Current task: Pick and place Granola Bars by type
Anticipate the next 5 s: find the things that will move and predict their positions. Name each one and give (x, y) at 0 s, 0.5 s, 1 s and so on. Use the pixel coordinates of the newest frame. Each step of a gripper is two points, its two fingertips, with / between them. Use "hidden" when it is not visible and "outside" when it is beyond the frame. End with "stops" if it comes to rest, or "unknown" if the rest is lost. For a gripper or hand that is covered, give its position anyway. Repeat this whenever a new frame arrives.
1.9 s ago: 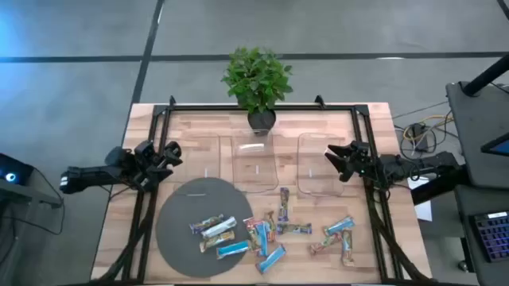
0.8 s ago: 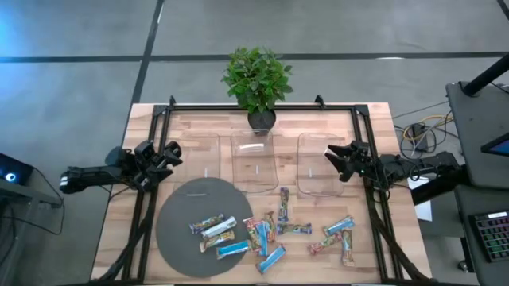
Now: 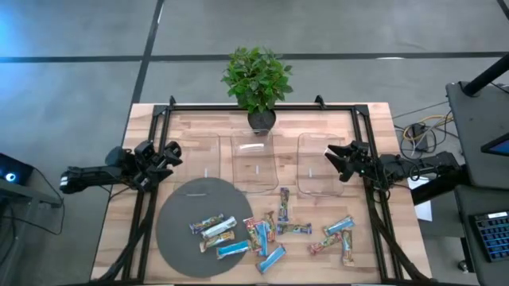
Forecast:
robot's right gripper: (325, 154)/(327, 147) (325, 153)/(327, 146) (325, 152)/(328, 145) (326, 151)/(328, 146) (333, 144)/(329, 144) (341, 143)/(334, 141) (336, 145)/(330, 143) (344, 143)/(335, 140) (322, 148)/(320, 143) (310, 160)/(314, 154) (311, 187)/(316, 176)

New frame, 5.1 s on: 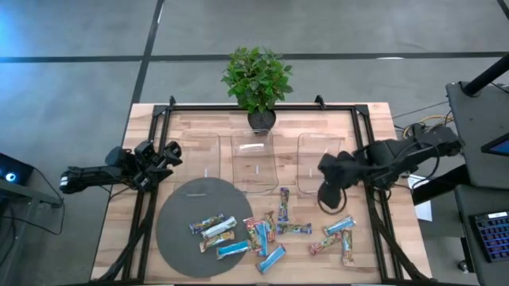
blue granola bar: (339, 226) (339, 226) (339, 226) (339, 226) (339, 226) (339, 226) (337, 222) (334, 217) (332, 213) (330, 197) (328, 180)
robot's right gripper: (320, 192)/(325, 180) (342, 209)/(343, 195) (360, 224)/(362, 210) (349, 234)/(348, 220) (340, 232)/(338, 219) (337, 233)/(335, 220) (338, 233)/(336, 223) (339, 231)/(339, 224) (329, 221)/(331, 216) (325, 164)/(329, 165) (326, 161)/(330, 161)

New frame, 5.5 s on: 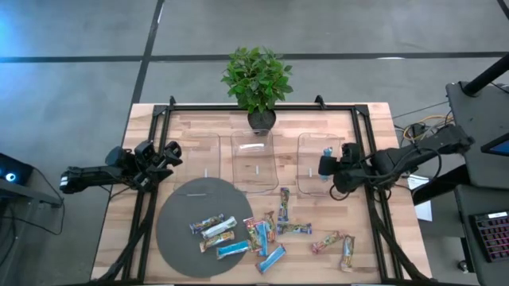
blue and tan granola bar: (348, 253) (348, 253) (348, 253) (348, 253) (348, 253) (348, 253) (348, 253) (348, 253) (348, 253) (349, 253) (343, 243)
robot's right gripper: (323, 163)/(327, 163) (324, 168)/(329, 169) (320, 167)/(330, 167) (313, 170)/(323, 165) (310, 196)/(313, 186) (337, 223)/(345, 217) (352, 241)/(364, 238) (345, 250)/(357, 248) (342, 253)/(354, 250) (345, 251)/(354, 249) (341, 250)/(346, 248)

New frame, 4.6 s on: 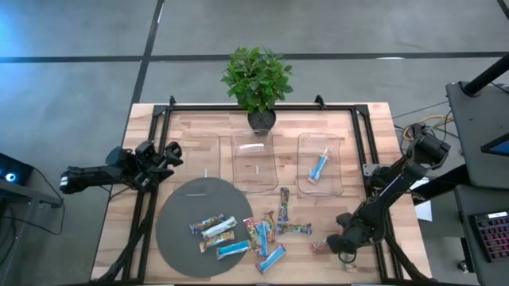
blue and tan granola bar: (349, 253) (338, 233) (324, 187) (327, 170) (328, 176) stops
robot's left gripper: (184, 163)/(176, 172) (184, 163)/(176, 172) (184, 163)/(177, 172) (184, 163)/(177, 172) (184, 163)/(177, 172) (184, 163)/(177, 172) (181, 158)/(174, 166) (165, 132)/(158, 139) (165, 131)/(159, 138) (165, 131)/(156, 136) (197, 148)/(196, 152)
robot's right gripper: (346, 251)/(353, 249) (334, 243)/(338, 242) (320, 180)/(322, 179) (326, 168)/(330, 166) (321, 173)/(328, 170) (308, 157)/(318, 152) (302, 153)/(311, 147) stops

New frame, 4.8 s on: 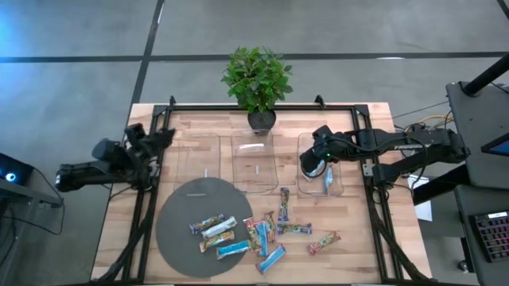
blue and tan granola bar: (217, 241) (217, 241) (217, 241) (217, 241) (217, 241) (218, 240) (218, 236) (217, 233) (208, 208) (196, 168) (197, 161)
robot's left gripper: (180, 132)/(174, 136) (207, 168)/(208, 174) (202, 214)/(204, 225) (207, 247)/(208, 258) (207, 241)/(209, 251) (209, 242)/(211, 253) (212, 235)/(215, 245) (212, 243)/(213, 248) (194, 204)/(198, 207) (194, 172)/(197, 172) (200, 172)/(202, 171)

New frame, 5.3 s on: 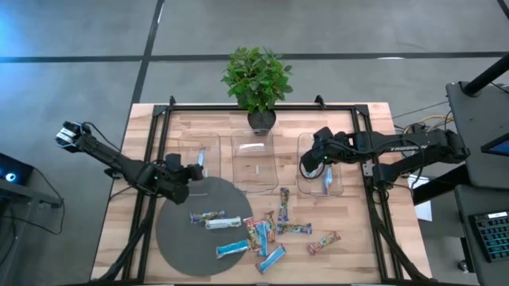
blue and tan granola bar: (200, 161) (222, 176) (239, 176) (253, 169) (263, 170) (267, 168) (267, 166) (279, 154) (299, 153) (320, 161) hidden
robot's left gripper: (201, 169)/(204, 168) (220, 180)/(221, 183) (234, 175)/(235, 180) (249, 169)/(251, 173) (261, 167)/(263, 171) (263, 165)/(264, 170) (261, 161)/(263, 165) (251, 156)/(253, 160) (233, 158)/(235, 162) (233, 158)/(236, 161) (229, 172)/(231, 175)
robot's right gripper: (306, 153)/(316, 147) (303, 158)/(311, 150) (282, 173)/(287, 168) (274, 170)/(280, 168) (275, 169)/(281, 167) (276, 165)/(280, 164) (277, 164)/(279, 164) (280, 156)/(282, 155) (321, 142)/(323, 140) (326, 157)/(329, 155) (313, 165)/(322, 158)

